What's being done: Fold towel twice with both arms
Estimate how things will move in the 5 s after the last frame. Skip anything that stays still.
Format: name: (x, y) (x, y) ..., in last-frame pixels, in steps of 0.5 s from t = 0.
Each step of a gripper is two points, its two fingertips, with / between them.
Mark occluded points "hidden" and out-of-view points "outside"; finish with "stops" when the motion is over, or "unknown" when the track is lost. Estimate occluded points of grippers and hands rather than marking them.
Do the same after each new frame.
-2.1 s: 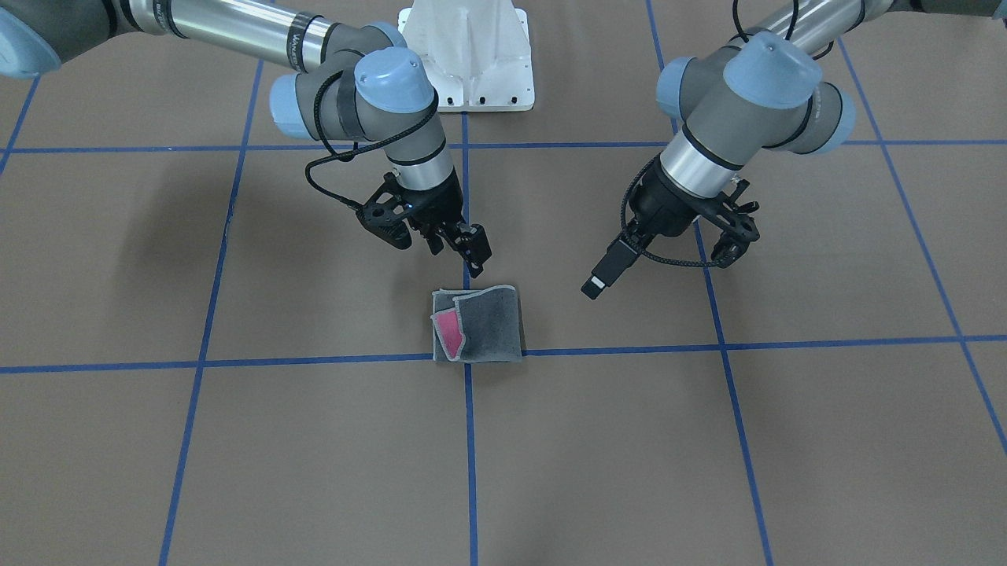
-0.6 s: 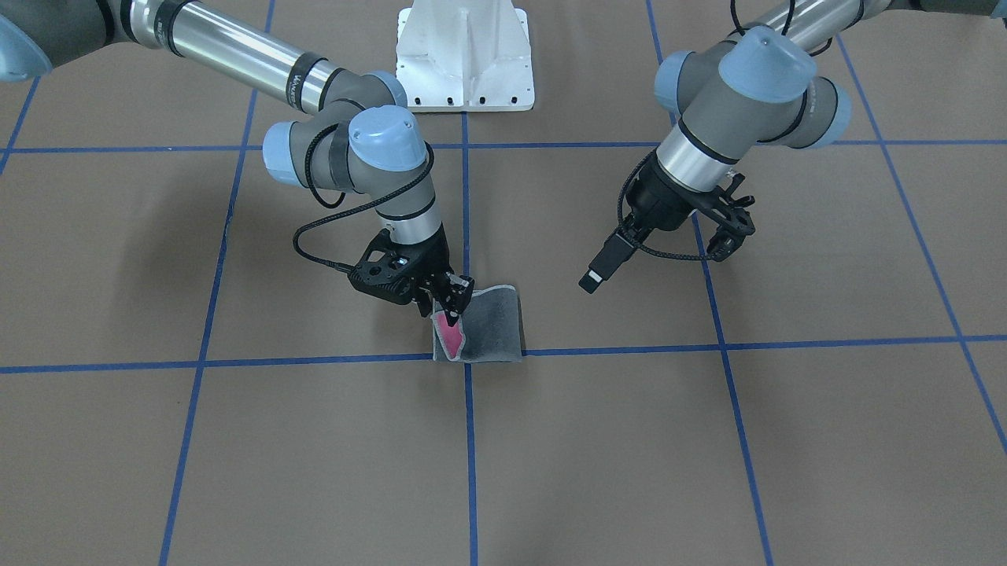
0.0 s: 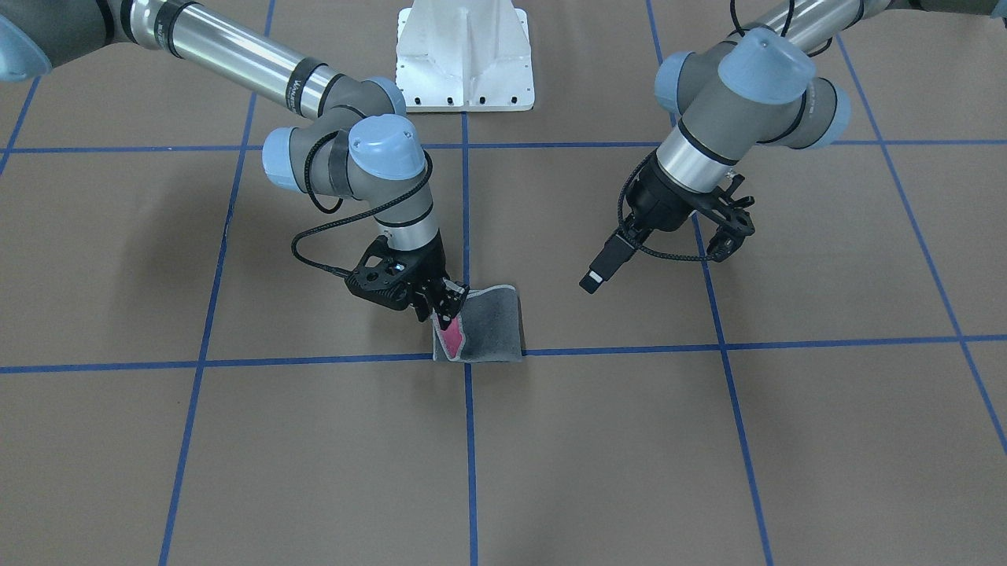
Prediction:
robot's right gripper: (447, 327)/(425, 319) (438, 324)/(436, 323) (441, 319)/(441, 319) (438, 317)/(437, 316) (438, 315)/(433, 313) (437, 312)/(436, 312) (438, 302)/(437, 301) (440, 291)/(439, 291) (448, 294)/(427, 287) (471, 283)/(432, 262) (469, 289)/(450, 267)

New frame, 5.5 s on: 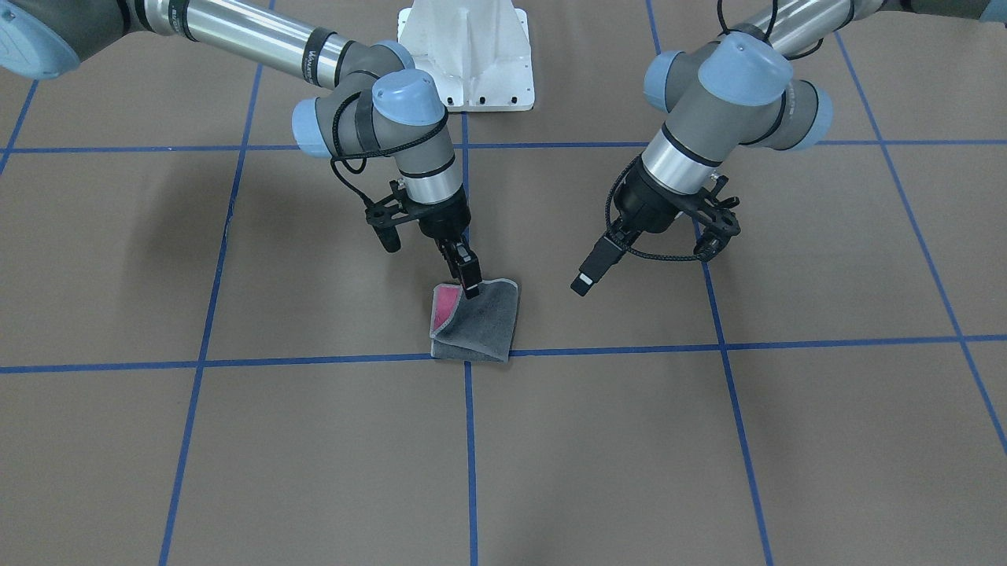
robot's right gripper: (473, 297)/(460, 277) (473, 297)/(464, 283) (471, 289)/(469, 287) (472, 285)/(472, 284) (473, 284)/(470, 281) (475, 286)/(468, 277) (474, 281)/(467, 273) stops

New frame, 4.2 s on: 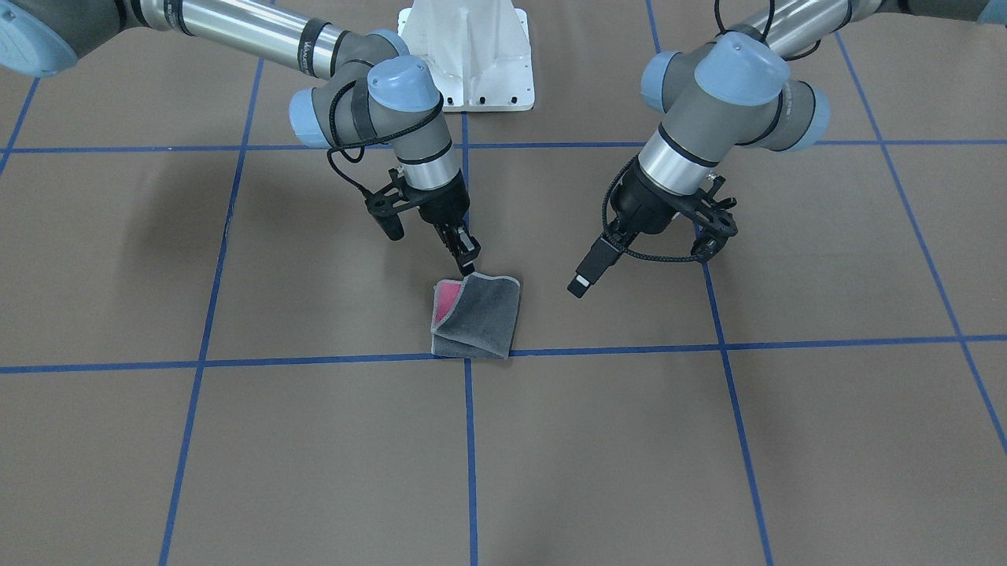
robot's right gripper: (469, 274)/(469, 274) (470, 273)/(470, 272) (473, 276)/(467, 270) (472, 277)/(467, 271) (471, 274)/(470, 273) (466, 273)/(466, 273) (451, 277)/(451, 277) (440, 281)/(440, 280) (427, 282)/(427, 282) (424, 285)/(421, 282) (417, 290)/(393, 265)

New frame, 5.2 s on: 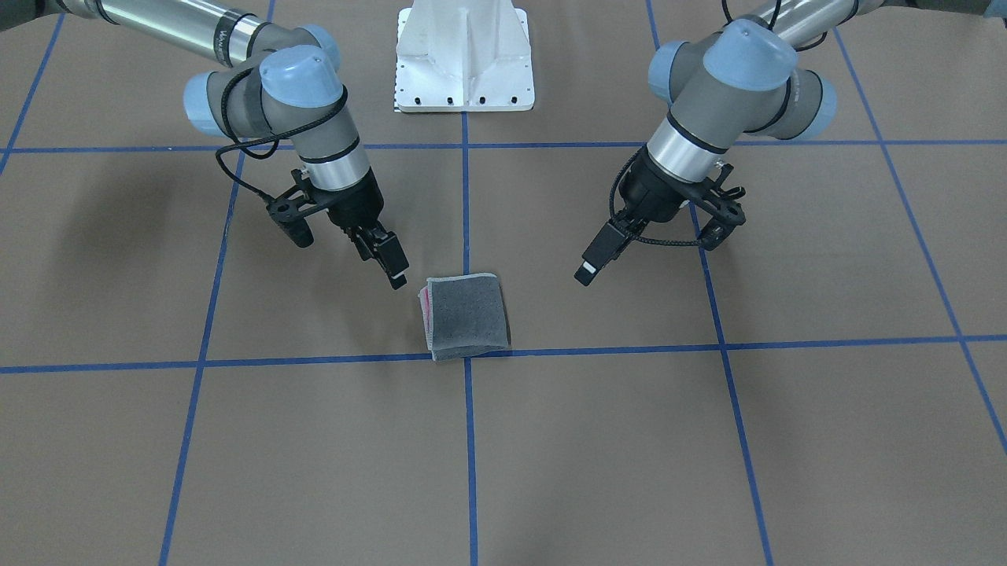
robot's left gripper: (609, 258)/(581, 281) (703, 237)/(664, 247) (850, 233)/(797, 231) (987, 219)/(924, 211) outside/(955, 189) outside/(962, 183) outside/(966, 183) stops
robot's right gripper: (400, 286)/(372, 260) (322, 285)/(283, 264) (188, 296)/(137, 281) (23, 270)/outside outside outside stops

